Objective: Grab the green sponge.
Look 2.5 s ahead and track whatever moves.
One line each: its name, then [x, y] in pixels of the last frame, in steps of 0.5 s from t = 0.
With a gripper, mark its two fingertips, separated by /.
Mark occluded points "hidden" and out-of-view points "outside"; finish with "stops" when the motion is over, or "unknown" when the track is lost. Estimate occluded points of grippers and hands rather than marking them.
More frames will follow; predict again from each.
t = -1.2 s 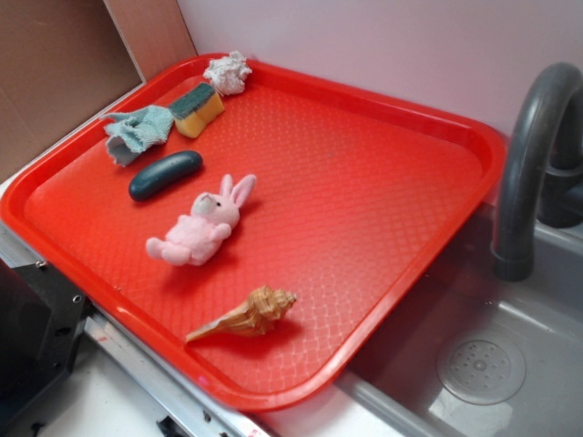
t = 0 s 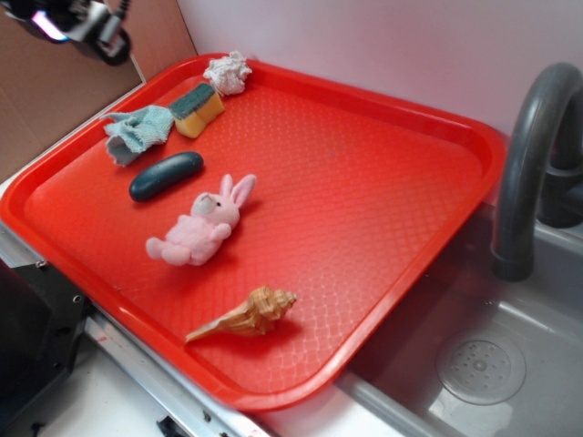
green and yellow sponge: [196, 110] [196, 110] [196, 110] [196, 111] [196, 112] [166, 96]
robot's right gripper: [60, 36]/[108, 50] [117, 52]/[166, 67] [153, 87]/[199, 103] [179, 104]/[221, 124] [190, 106]/[220, 120] [166, 80]/[193, 89]

